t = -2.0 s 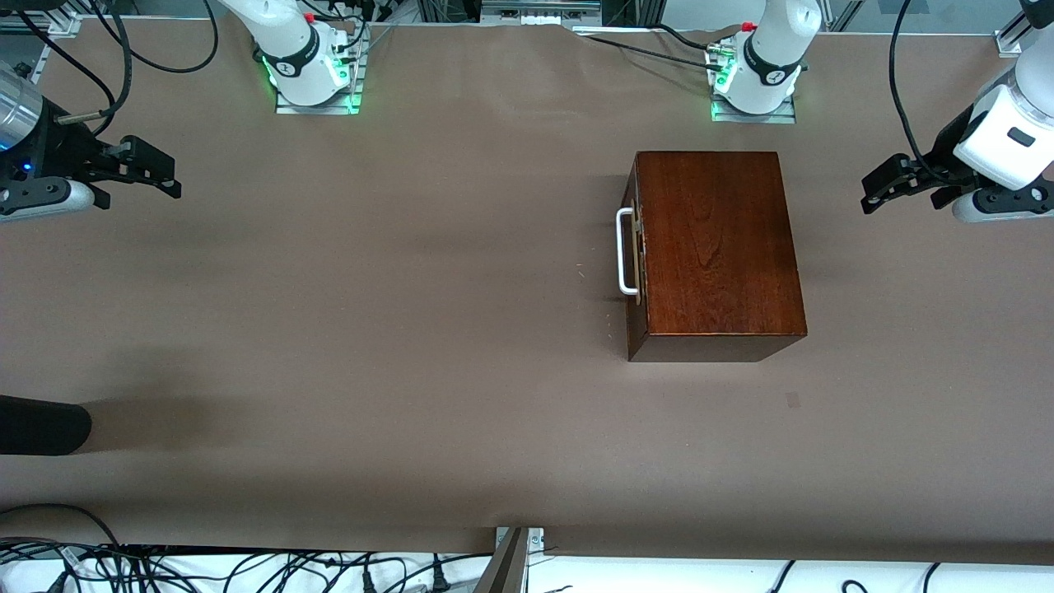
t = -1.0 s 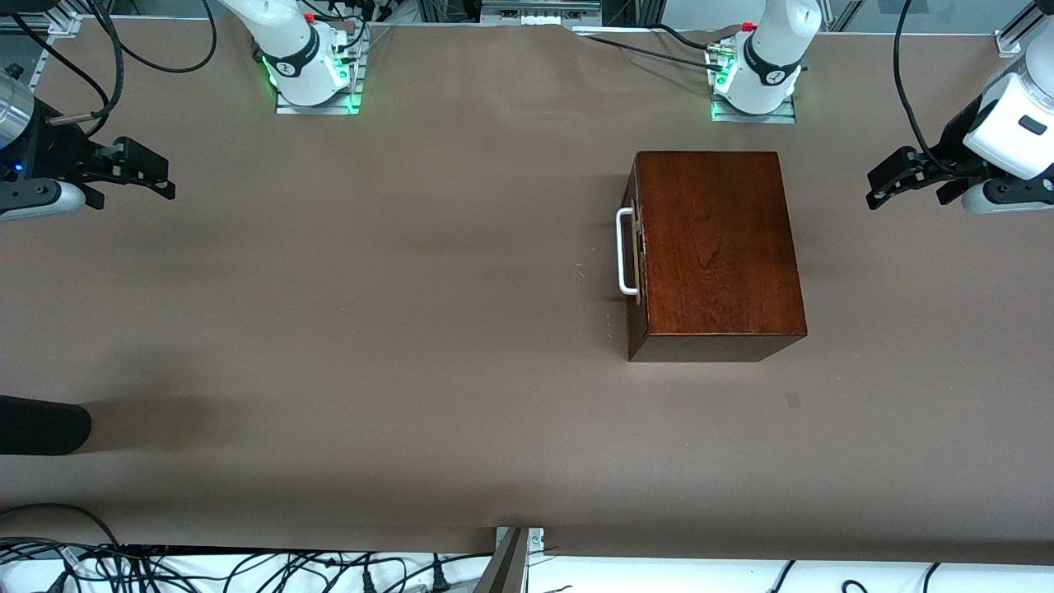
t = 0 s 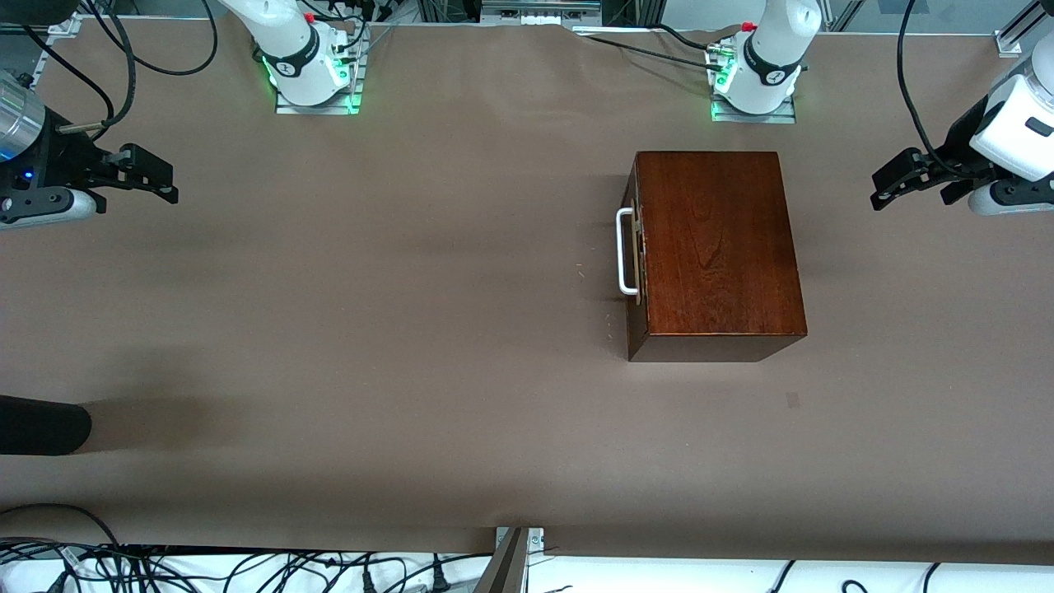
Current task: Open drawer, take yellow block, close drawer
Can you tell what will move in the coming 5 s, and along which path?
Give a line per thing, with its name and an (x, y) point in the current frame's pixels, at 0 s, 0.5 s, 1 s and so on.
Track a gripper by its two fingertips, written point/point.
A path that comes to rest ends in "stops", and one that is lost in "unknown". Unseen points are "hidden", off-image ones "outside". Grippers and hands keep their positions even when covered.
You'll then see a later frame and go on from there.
robot's left gripper: (876, 203)/(942, 197) (876, 203)/(942, 197) (876, 203)/(942, 197) (876, 203)/(942, 197) (876, 203)/(942, 197) (864, 205)/(929, 201) (745, 200)/(810, 196) (614, 197)/(671, 187) (581, 235)/(633, 229) (567, 245)/(615, 243) (579, 256)/(626, 256)
robot's right gripper: (108, 207)/(173, 198) (120, 207)/(185, 197) (124, 208)/(189, 197) (127, 208)/(192, 197) stops

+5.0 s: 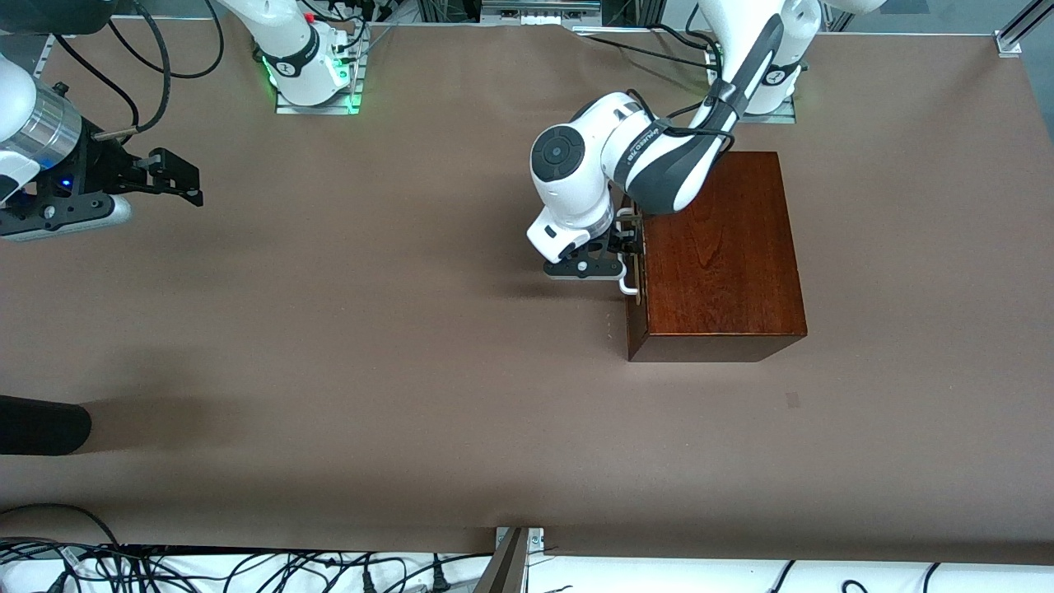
wooden drawer with white handle: (703, 252) (703, 252) (703, 252) (703, 252) (703, 252) (701, 252) (695, 252) (678, 252) (665, 252) (655, 252) (646, 252)
yellow block: hidden hidden hidden hidden hidden hidden hidden (642, 249) (634, 249) (624, 249) (614, 249)
robot's left gripper: (578, 256)/(625, 255) (582, 256)/(628, 256) (581, 254)/(627, 253) (579, 250)/(625, 248) (577, 250)/(622, 248) (576, 251)/(621, 249) (570, 254)/(615, 252) (552, 251)/(597, 249) (536, 247)/(581, 245) (527, 246)/(572, 245) (518, 245)/(563, 244)

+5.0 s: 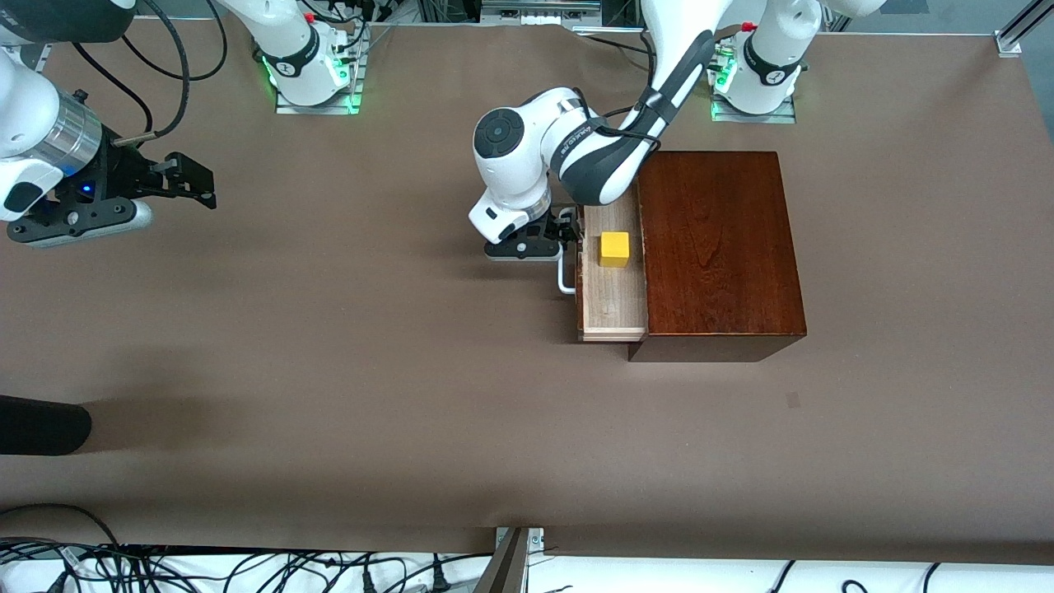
robot's left gripper: (518, 245)/(563, 244) (518, 245)/(562, 245) (508, 245)/(553, 245) (502, 244)/(548, 245) (511, 237)/(557, 236) (524, 222)/(576, 219) (607, 233)/(666, 226) (715, 219)/(781, 214) (849, 213)/(916, 213) (867, 207)/(932, 208) (870, 209)/(935, 210)
robot's right gripper: (147, 216)/(211, 203) (147, 216)/(211, 203) (147, 216)/(211, 204) (148, 217)/(212, 205) (148, 218)/(212, 205) (156, 217)/(220, 204) (204, 204)/(268, 199) (306, 156)/(368, 165) (390, 129)/(446, 148) (472, 128)/(514, 160) (555, 138)/(588, 175)

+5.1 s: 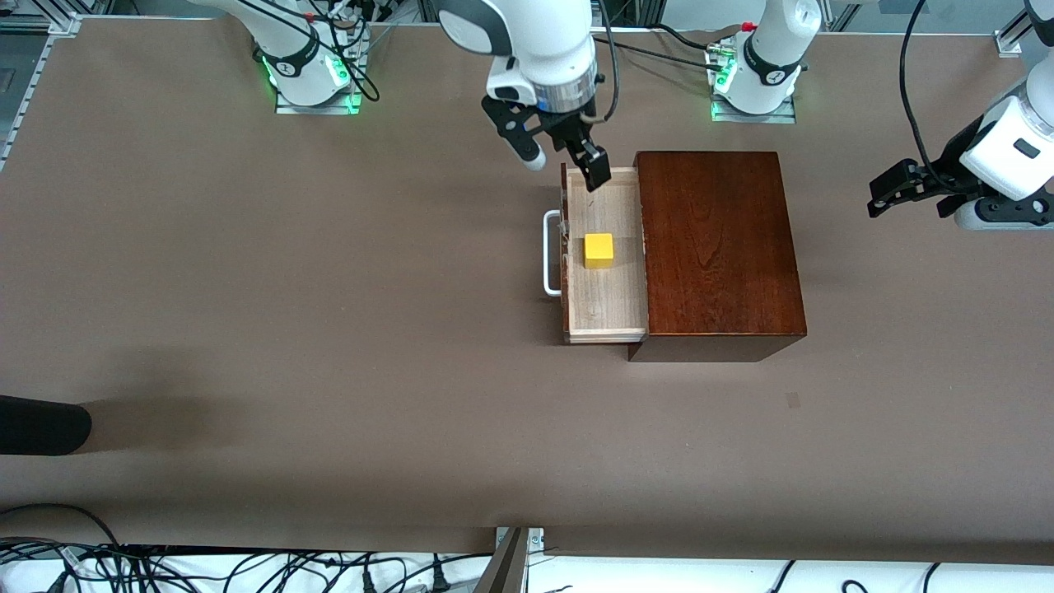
yellow block: (599, 250) (599, 250) (599, 250) (599, 250) (599, 250) (599, 250) (599, 250) (599, 251) (599, 254) (595, 243) (568, 208)
robot's left gripper: (873, 210)/(938, 210) (875, 214)/(939, 214) (878, 215)/(943, 214) (883, 218)/(948, 217) (882, 221)/(947, 220) (882, 223)/(948, 221) (882, 224)/(948, 223) (868, 230)/(933, 229) stops
robot's right gripper: (562, 148)/(593, 186) (580, 158)/(601, 200) (593, 178)/(609, 219) (592, 202)/(605, 242) (591, 216)/(603, 256) (593, 225)/(605, 265) (593, 228)/(605, 268) (591, 236)/(602, 274) (593, 246)/(599, 269) (595, 240)/(600, 265) (567, 194)/(579, 221)

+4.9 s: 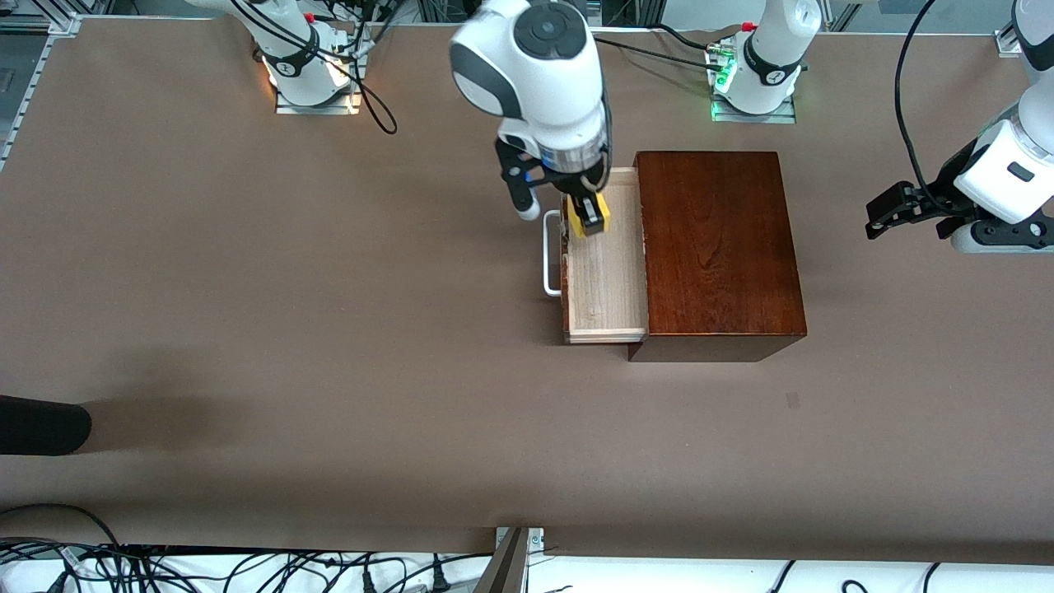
yellow block: (588, 212) (489, 193) (342, 196) (220, 210) (231, 255) (272, 285) (283, 299) (297, 296) stops
robot's left gripper: (871, 232)/(937, 231) (873, 232)/(939, 231) (872, 232)/(939, 232) (862, 231)/(929, 232) (832, 238)/(897, 242) (804, 228)/(872, 236) (716, 226)/(780, 222) (612, 226)/(668, 213) (542, 234)/(589, 211) (510, 251)/(549, 221) (497, 255)/(529, 222)
robot's right gripper: (583, 206)/(592, 232) (483, 183)/(503, 206) (330, 190)/(361, 204) (198, 208)/(234, 209) (220, 256)/(251, 253) (262, 289)/(288, 287) (271, 302)/(296, 300) (286, 299)/(311, 297) (288, 298)/(313, 296) (277, 299)/(319, 296) (276, 301)/(319, 298)

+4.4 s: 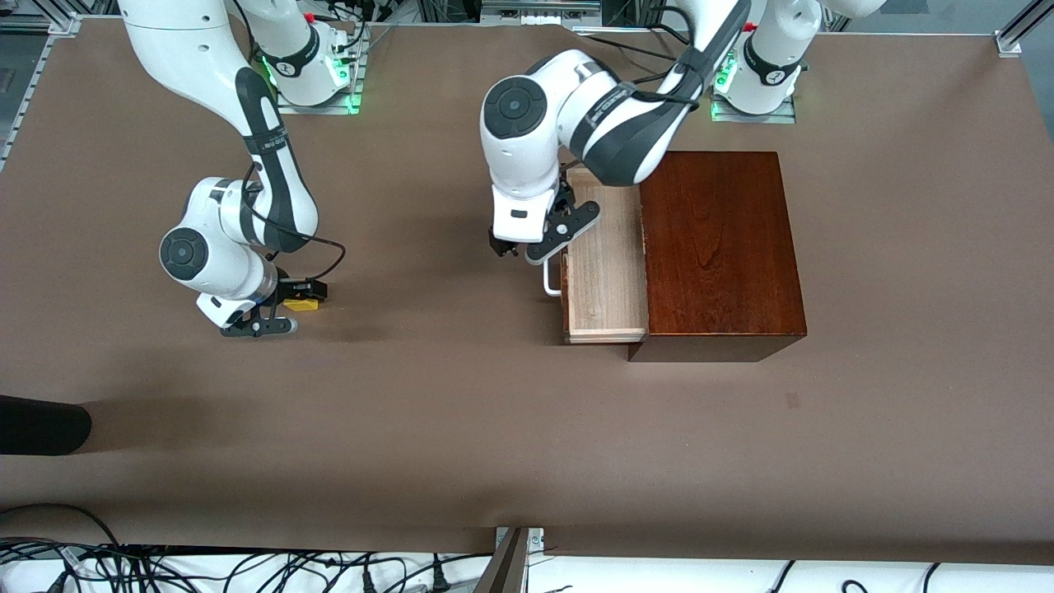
wooden drawer with white handle: (631, 254) (631, 254) (631, 254) (631, 254) (635, 254) (639, 254) (662, 253) (692, 252) (703, 252) stops
robot's left gripper: (513, 249)/(553, 220) (498, 255)/(531, 222) (504, 249)/(520, 231) (521, 248)/(521, 248) (535, 258)/(535, 258) (540, 260)/(540, 260) (552, 259)/(552, 259) (620, 275)/(620, 275) (631, 276)/(631, 276) (593, 249)/(613, 234) (702, 247)/(757, 222)
robot's right gripper: (278, 299)/(319, 296) (276, 301)/(319, 298) (256, 294)/(301, 290) (203, 280)/(254, 274) (162, 256)/(222, 245) (133, 245)/(195, 234) (142, 213)/(206, 203) (160, 205)/(225, 196) (156, 205)/(220, 198) stops

